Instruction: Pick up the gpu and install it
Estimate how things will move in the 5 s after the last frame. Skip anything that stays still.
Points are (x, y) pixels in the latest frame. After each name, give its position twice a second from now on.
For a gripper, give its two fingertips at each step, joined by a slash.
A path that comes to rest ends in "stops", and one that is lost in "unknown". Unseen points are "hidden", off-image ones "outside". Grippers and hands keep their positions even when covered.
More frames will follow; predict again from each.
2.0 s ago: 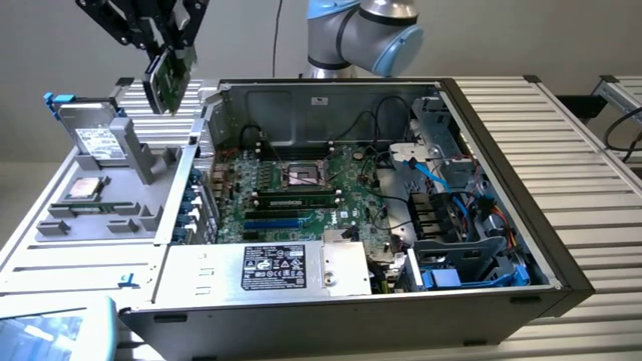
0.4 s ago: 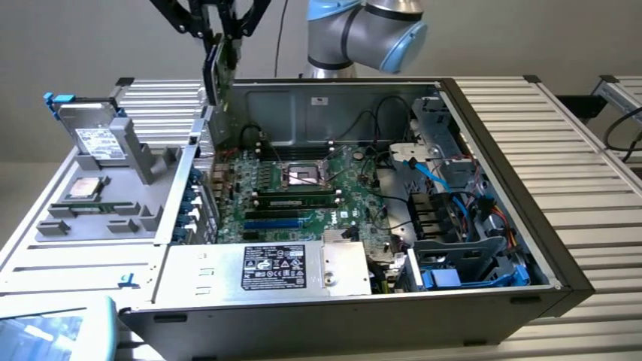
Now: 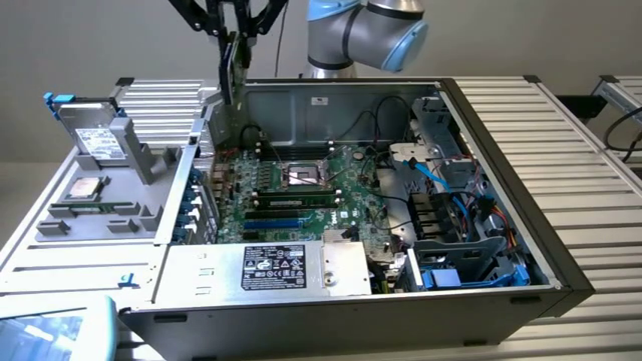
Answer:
green graphics card: (234, 68) (252, 68) (271, 67) (291, 68) (310, 69) (326, 71) (335, 72) stops
gripper: (244, 63)/(229, 62) (262, 61)/(246, 60) (280, 62)/(264, 61) (299, 62)/(283, 61) (317, 64)/(302, 63) (333, 66)/(318, 65) (342, 70)/(328, 69) stops

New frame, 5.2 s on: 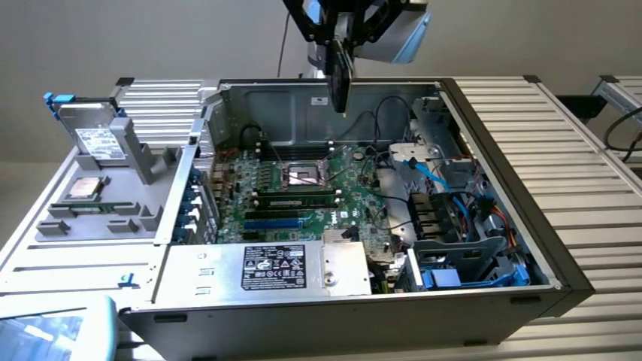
green graphics card: (338, 73) (337, 73) (337, 72) (335, 71) (334, 71) (333, 71) (331, 71) (329, 71) stops

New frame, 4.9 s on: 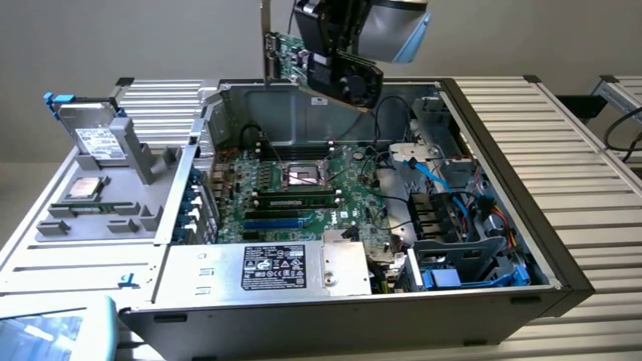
green graphics card: (325, 71) (323, 72) (322, 72) (320, 73) (319, 74) (318, 76) (318, 77) (319, 78) (319, 78) (317, 76) (309, 75)

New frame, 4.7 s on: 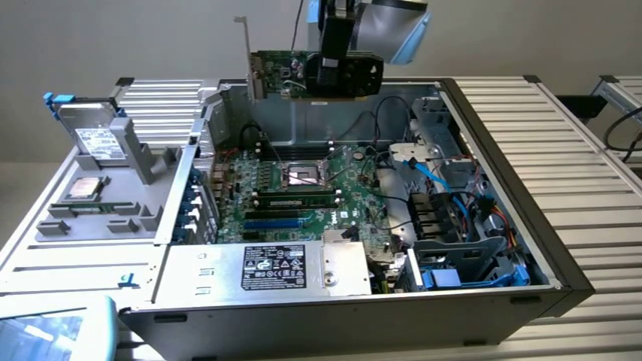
green graphics card: (315, 75) (306, 75) (299, 77) (292, 81) (290, 87) (286, 92) (283, 99) (282, 110) (281, 119) (280, 125) (278, 131)
gripper: (326, 76)/(327, 83) (316, 75)/(317, 82) (307, 78)/(307, 84) (302, 81)/(302, 88) (301, 87)/(301, 94) (297, 91)/(297, 99) (295, 99)/(295, 107) (294, 110)/(294, 118) (294, 119)/(294, 128) (292, 125)/(292, 134) (289, 131)/(289, 139)

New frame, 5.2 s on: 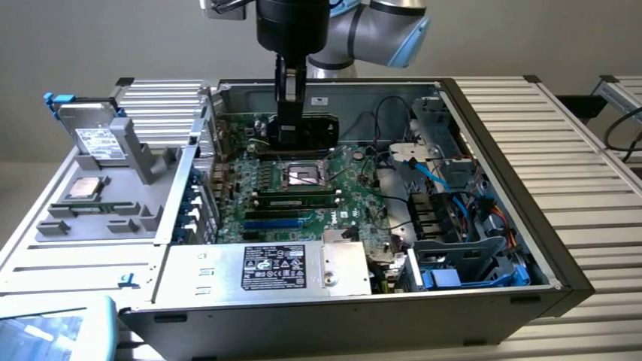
green graphics card: (277, 133) (276, 139) (275, 145) (274, 151) (273, 158) (272, 165) (271, 171) (270, 177) (270, 184) (270, 190) (269, 192)
gripper: (288, 132)/(288, 141) (287, 137)/(287, 146) (286, 143)/(286, 152) (286, 150)/(286, 159) (284, 157)/(284, 166) (284, 164)/(283, 173) (283, 170)/(283, 179) (283, 176)/(283, 185) (283, 182)/(283, 191) (284, 188)/(283, 197) (283, 192)/(283, 201)

